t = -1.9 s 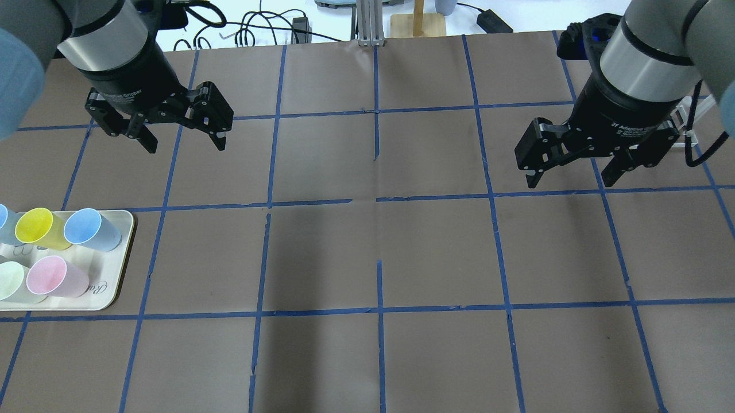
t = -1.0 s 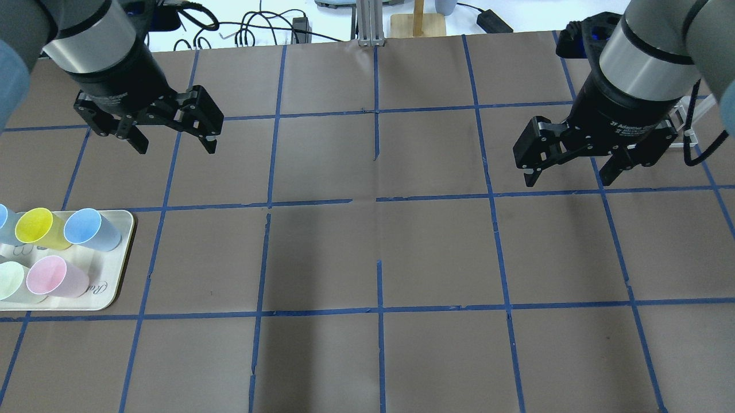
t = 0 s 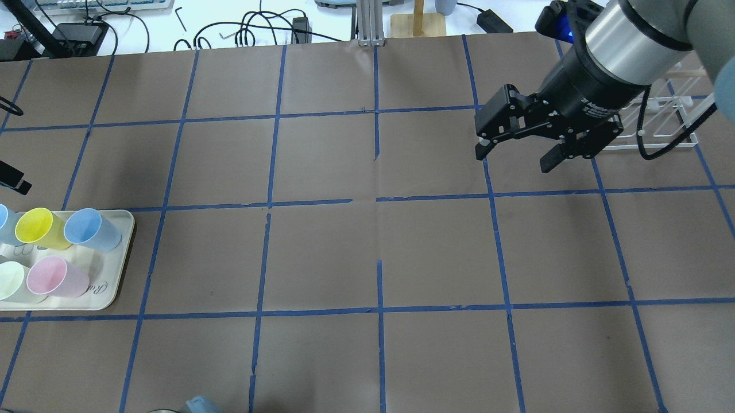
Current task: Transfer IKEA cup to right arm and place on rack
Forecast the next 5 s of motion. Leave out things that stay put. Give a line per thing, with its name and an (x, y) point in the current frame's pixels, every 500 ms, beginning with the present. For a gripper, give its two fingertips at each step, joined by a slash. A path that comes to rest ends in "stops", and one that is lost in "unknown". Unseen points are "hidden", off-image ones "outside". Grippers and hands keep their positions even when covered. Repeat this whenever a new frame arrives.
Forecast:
yellow cup: (44, 229) (44, 229) (44, 229) (44, 229) (44, 229) (44, 229) (44, 229) (44, 230) (44, 230) (42, 225) (35, 201)
robot's left gripper: outside/(26, 191) outside/(21, 208) (1, 206)/(33, 216) (11, 212)/(41, 222) (13, 213)/(41, 222) (13, 213)/(41, 223) (17, 216)/(43, 225) (23, 219)/(44, 227) (28, 225)/(33, 227) (24, 223)/(25, 223) (14, 203)/(16, 203)
robot's right gripper: (479, 152)/(537, 166) (441, 103)/(485, 136) (406, 80)/(433, 126) (399, 68)/(421, 119) (396, 50)/(409, 107) (383, 45)/(393, 104) (365, 55)/(377, 111) stops

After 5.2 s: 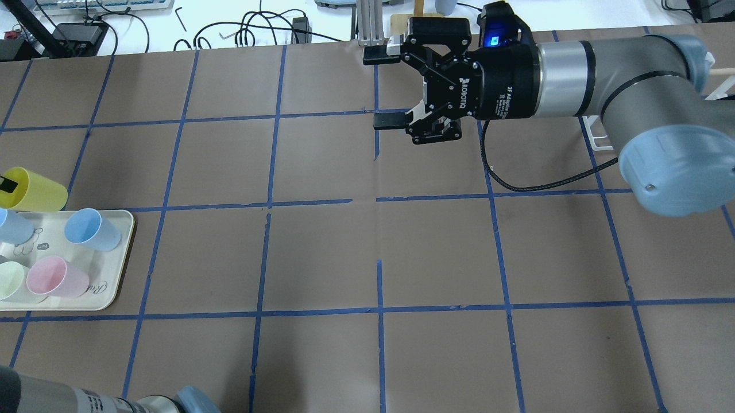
yellow cup: (32, 190) (64, 169) (110, 156) (183, 132) (245, 109) (270, 105) (293, 101) (299, 99) stops
robot's left gripper: (15, 189)/(16, 189) (51, 173)/(51, 172) (101, 179)/(100, 178) (201, 149)/(200, 148) (248, 133)/(247, 131) (271, 130)/(271, 128) (291, 126)/(290, 125) (293, 126)/(293, 124) (294, 128)/(293, 122) (295, 133)/(292, 117) (283, 132)/(276, 101)
robot's right gripper: (365, 59)/(374, 119) (365, 59)/(373, 124) (359, 55)/(370, 117) (344, 65)/(357, 126) (336, 74)/(351, 134) (339, 76)/(352, 135) (330, 69)/(342, 132) (324, 63)/(336, 128) (319, 71)/(328, 120) (319, 74)/(327, 119) (323, 69)/(331, 116)

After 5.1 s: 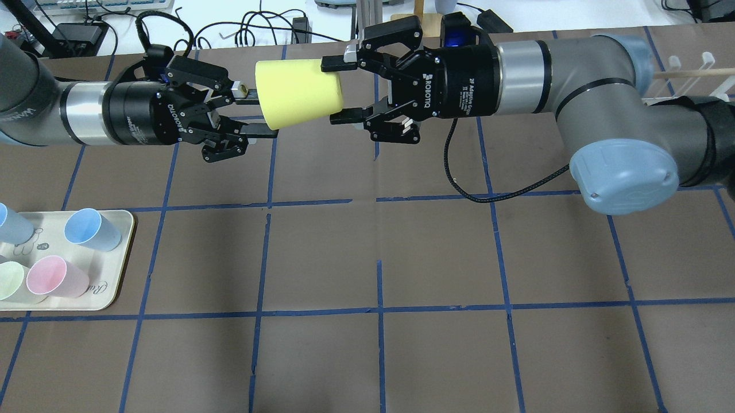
yellow cup: (299, 93) (306, 90) (334, 96) (394, 145) (475, 162) (567, 153) (600, 136) (633, 119) (665, 103) stops
robot's left gripper: (279, 130)/(272, 99) (245, 123)/(233, 85) (220, 117)/(205, 77) (219, 122)/(214, 85) (224, 164)/(245, 141) (166, 157)/(207, 146) (150, 127)/(204, 114) (163, 135)/(221, 123) (168, 137)/(225, 127) (172, 145)/(228, 136) (171, 146)/(227, 136)
robot's right gripper: (324, 68)/(332, 115) (329, 62)/(336, 109) (352, 73)/(365, 114) (398, 125)/(423, 151) (468, 150)/(501, 164) (563, 143)/(600, 149) (622, 114)/(659, 115) (633, 88)/(669, 86) (666, 93)/(700, 91) stops

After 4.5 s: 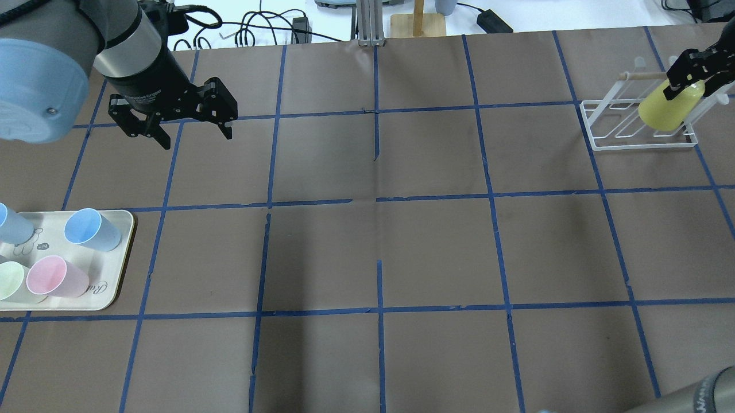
yellow cup: (670, 103) (666, 104) (662, 106) (655, 109) (650, 113) (648, 115) (645, 118) (645, 119) (645, 119) (645, 119) hidden
robot's left gripper: (172, 145)/(228, 136) (171, 145)/(227, 136) (170, 143)/(226, 134) (166, 143)/(221, 133) (165, 146)/(220, 136) (164, 146)/(219, 136) (163, 146)/(219, 136) (163, 146)/(219, 136) (155, 145)/(210, 134) (148, 145)/(203, 134) (147, 144)/(202, 133)
robot's right gripper: (671, 95)/(704, 92) (667, 94)/(699, 92) (662, 97)/(694, 95) (657, 101)/(687, 99) (648, 105)/(678, 103) (643, 109)/(672, 107) (641, 102)/(685, 100) (651, 86)/(699, 83) (618, 85)/(679, 87) (544, 143)/(611, 149) (531, 179)/(599, 183)

